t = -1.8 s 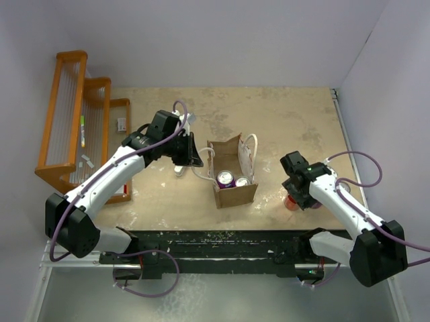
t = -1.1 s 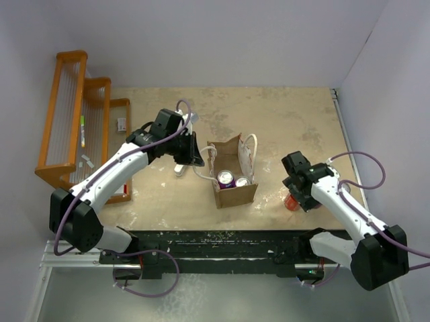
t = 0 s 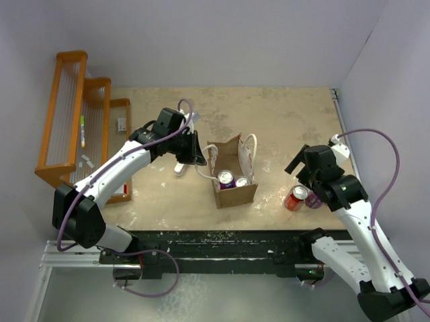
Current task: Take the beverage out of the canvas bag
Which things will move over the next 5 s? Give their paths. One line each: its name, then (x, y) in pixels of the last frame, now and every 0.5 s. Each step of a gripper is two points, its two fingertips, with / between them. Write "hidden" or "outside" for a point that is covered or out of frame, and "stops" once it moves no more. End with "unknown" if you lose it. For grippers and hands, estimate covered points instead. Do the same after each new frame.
purple soda can: (226, 182) (226, 182) (226, 182) (226, 182) (226, 182) (226, 182) (226, 182) (226, 182) (225, 181) (223, 175) (220, 160)
robot's left gripper: (206, 163)/(206, 163) (206, 165)/(206, 165) (205, 165)/(205, 165) (201, 172)/(201, 172) (200, 176)/(200, 176) stops
robot's right gripper: (291, 166)/(313, 181) (262, 129)/(285, 133) (219, 133)/(237, 124) (217, 161)/(233, 152) (225, 172)/(234, 166) (217, 184)/(233, 172) (217, 188)/(233, 176) (216, 189)/(231, 177) (217, 186)/(230, 176) (216, 178)/(230, 168) (215, 160)/(230, 150)

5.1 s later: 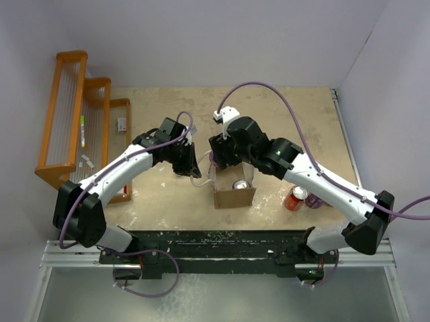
purple soda can: (220, 157) (245, 137) hidden (303, 158) (308, 160) (316, 165) (322, 170) stops
robot's right gripper: (215, 158)/(230, 148) (221, 146)/(238, 137) (268, 120)/(290, 119) (297, 144)/(314, 152) (301, 154)/(313, 166) (321, 162)/(327, 176) (324, 164)/(327, 179) (324, 159)/(328, 179) (333, 144)/(346, 166) (286, 120)/(307, 130) (223, 132)/(243, 129)

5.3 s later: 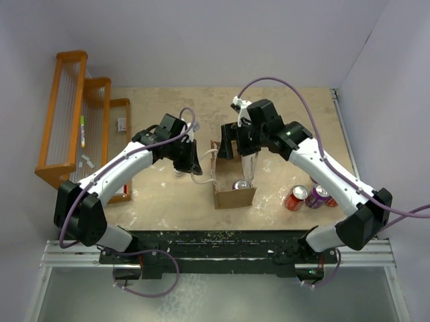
brown canvas bag: (232, 173) (233, 173) (234, 173) (236, 174) (238, 176) stops
purple soda can: (241, 188) (241, 188) (241, 188) hidden (241, 189) (242, 190) (240, 188) (238, 186) (236, 178) (232, 166) (240, 147)
robot's right gripper: (219, 155)/(237, 150) (225, 182)/(243, 174) (229, 185)/(249, 177) (231, 193)/(252, 183) (232, 197)/(250, 189) (235, 198)/(250, 190) (228, 188)/(243, 181) (227, 188)/(246, 180) (230, 191)/(245, 184) (224, 170)/(241, 164) (234, 153)/(252, 148)

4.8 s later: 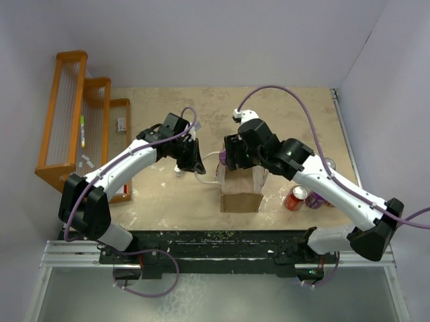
purple soda can: (230, 157) (270, 121) hidden (298, 170) (301, 175) stops
robot's left gripper: (205, 172)/(205, 172) (205, 172)/(205, 172) (205, 172)/(205, 172) (205, 172)/(205, 172) (205, 172)/(205, 172) (205, 172)/(205, 172) (201, 173)/(210, 172) (195, 169)/(214, 167) (184, 139)/(206, 139) (140, 116)/(167, 120) (134, 128)/(161, 134)
robot's right gripper: (227, 160)/(244, 155) (264, 128)/(285, 128) (296, 143)/(314, 151) (290, 168)/(305, 177) (293, 173)/(306, 183) (292, 170)/(309, 183) (293, 163)/(314, 176) (294, 141)/(320, 148) (272, 125)/(299, 124) (300, 116)/(330, 116) (321, 125)/(351, 132)

